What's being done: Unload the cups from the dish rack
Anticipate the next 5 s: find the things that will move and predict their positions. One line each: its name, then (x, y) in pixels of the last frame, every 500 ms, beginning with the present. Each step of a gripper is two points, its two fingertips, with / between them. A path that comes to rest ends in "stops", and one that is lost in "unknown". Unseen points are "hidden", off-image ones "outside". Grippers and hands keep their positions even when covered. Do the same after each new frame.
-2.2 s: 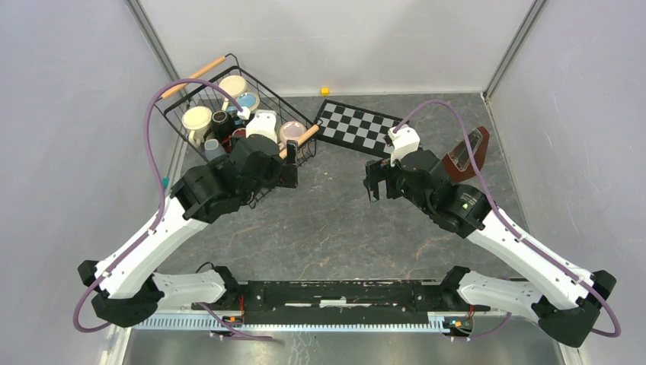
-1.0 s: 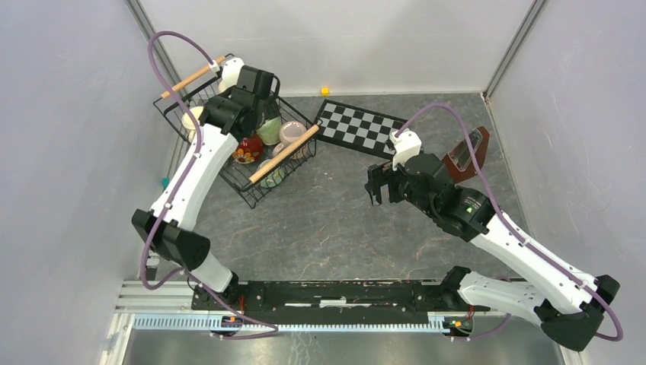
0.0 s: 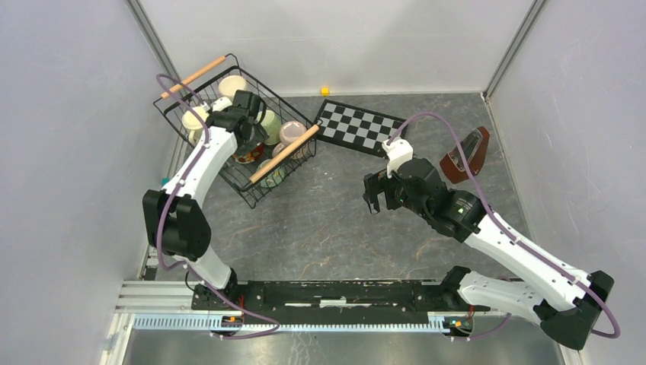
robot's left gripper: (234, 160)/(256, 143) (240, 173)/(253, 151) (253, 174)/(260, 151) (271, 161)/(273, 139) (279, 158)/(278, 138) (281, 152)/(280, 142) (279, 144)/(278, 139) (279, 145)/(278, 140) (279, 145)/(278, 140) (278, 141)/(277, 136) (276, 133)/(274, 128)

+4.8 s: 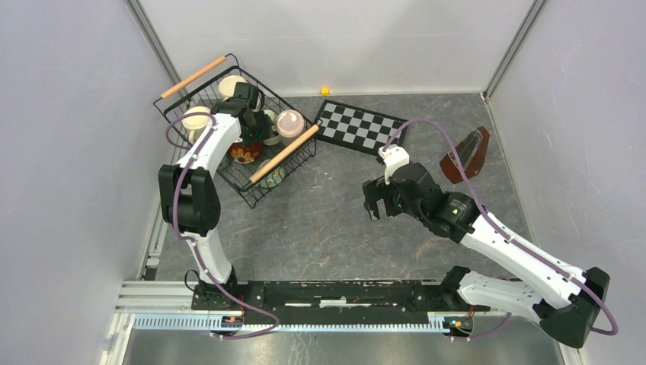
pink mug: (291, 127) (290, 117) (290, 104) (293, 100) (312, 109) (326, 116) (333, 123) (338, 128) (345, 134) (348, 137) (354, 141)
robot's left gripper: (276, 134)/(275, 129) (274, 125)/(272, 119) (274, 111)/(272, 105) (275, 102)/(274, 96) (296, 108)/(296, 102) (312, 107)/(314, 100) (319, 114)/(321, 108) (329, 108)/(330, 103) (339, 115)/(340, 112) (343, 116)/(344, 113) (339, 126)/(347, 116)
robot's right gripper: (365, 204)/(393, 190) (364, 201)/(392, 188) (351, 177)/(380, 165) (353, 136)/(380, 128) (359, 129)/(384, 122) (364, 130)/(381, 120) (357, 129)/(368, 119) (357, 132)/(361, 119) (360, 142)/(358, 129) (352, 145)/(352, 144) (353, 147)/(354, 146)

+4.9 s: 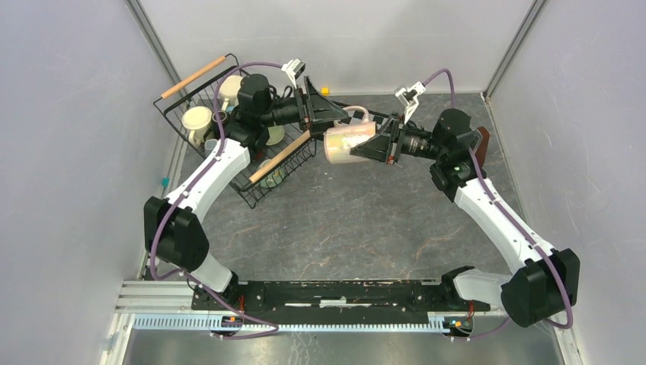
pink mug: (350, 141) (370, 141) (399, 176) (408, 187) stops
robot's left gripper: (342, 125)/(347, 116) (295, 142)/(317, 134) (289, 169)/(314, 165) (283, 180)/(309, 176) (284, 182)/(310, 178) (286, 180)/(312, 177) (286, 176)/(313, 172) (275, 160)/(304, 153) (243, 139)/(271, 125) (244, 148)/(271, 136) (249, 159)/(274, 148)
robot's right gripper: (352, 148)/(353, 147) (367, 147)/(369, 147) (396, 179)/(399, 178) (401, 191)/(404, 190) (399, 191)/(401, 190) (395, 188)/(403, 186) (391, 180)/(413, 175) (391, 166)/(421, 159) (380, 170)/(409, 160) (378, 174)/(406, 163) (377, 175)/(405, 164)

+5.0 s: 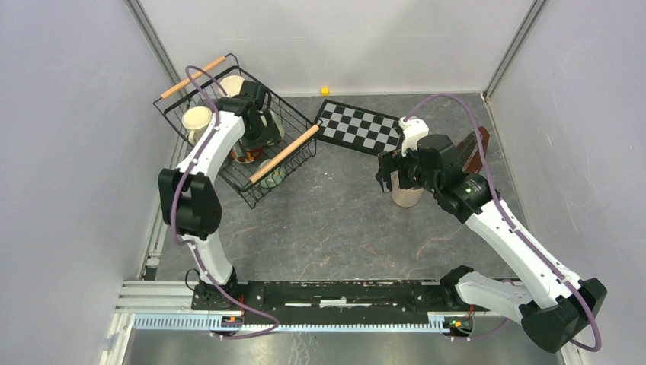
small mint green cup: (272, 174) (272, 174) (272, 174) (272, 174) (273, 172) (275, 170) (276, 169) (276, 169) (276, 167) (273, 162) (270, 151)
robot's left gripper: (248, 157)/(274, 146) (249, 177)/(273, 164) (255, 181)/(273, 161) (259, 180)/(273, 158) (256, 179)/(270, 158) (258, 166)/(267, 153) (252, 172)/(259, 159) (256, 171)/(260, 160) (258, 166)/(258, 163) (257, 159)/(257, 159) (253, 146)/(254, 146)

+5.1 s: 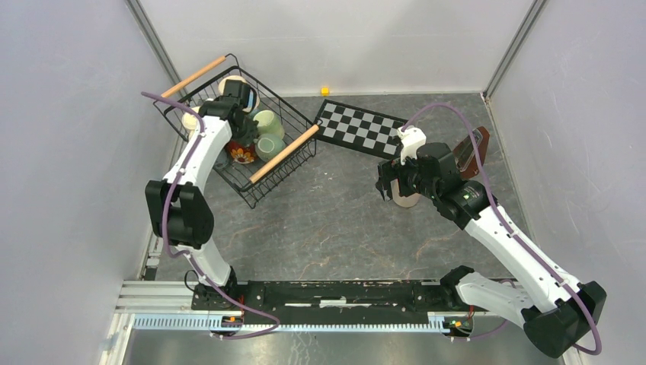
small mint green cup: (270, 147) (267, 114) (294, 122) (322, 130) (350, 138) (356, 136) (361, 139) (367, 143) (373, 149) (375, 160) hidden
robot's left gripper: (252, 140)/(252, 140) (249, 105)/(249, 104) (276, 97)/(276, 97) (324, 109)/(324, 109) (347, 119)/(347, 119) (357, 117)/(357, 117) (361, 121)/(361, 121) (364, 123)/(365, 123) (337, 133)/(356, 125) (280, 143)/(308, 133) (262, 160)/(290, 152)
robot's right gripper: (377, 184)/(404, 172) (375, 174)/(403, 162) (357, 168)/(379, 153) (353, 161)/(370, 145) (354, 154)/(369, 140) (353, 155)/(362, 145) (355, 155)/(361, 148) (358, 153)/(358, 152) (370, 154)/(370, 154) (365, 170)/(365, 169) (364, 188)/(365, 187)

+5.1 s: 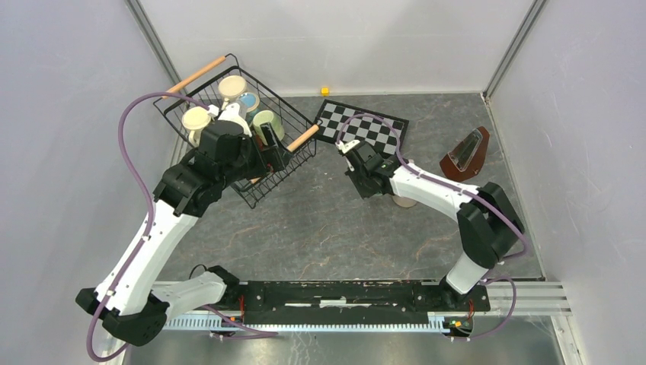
robot's left gripper: (262, 162)/(291, 154) (262, 167)/(290, 159) (262, 169)/(290, 161) (262, 170)/(291, 163) (262, 170)/(290, 163) (250, 154)/(280, 143) (232, 132)/(256, 115) (227, 135)/(248, 119) (219, 124)/(238, 107) (219, 139)/(238, 122) (201, 146)/(219, 127)
robot's right gripper: (366, 190)/(366, 190) (369, 197)/(369, 197) (369, 199)/(371, 198) (363, 201)/(374, 193) (352, 185)/(378, 169) (355, 171)/(384, 156) (358, 175)/(387, 159) (357, 182)/(385, 166) (355, 183)/(382, 166) (354, 188)/(380, 170) (353, 189)/(378, 172)

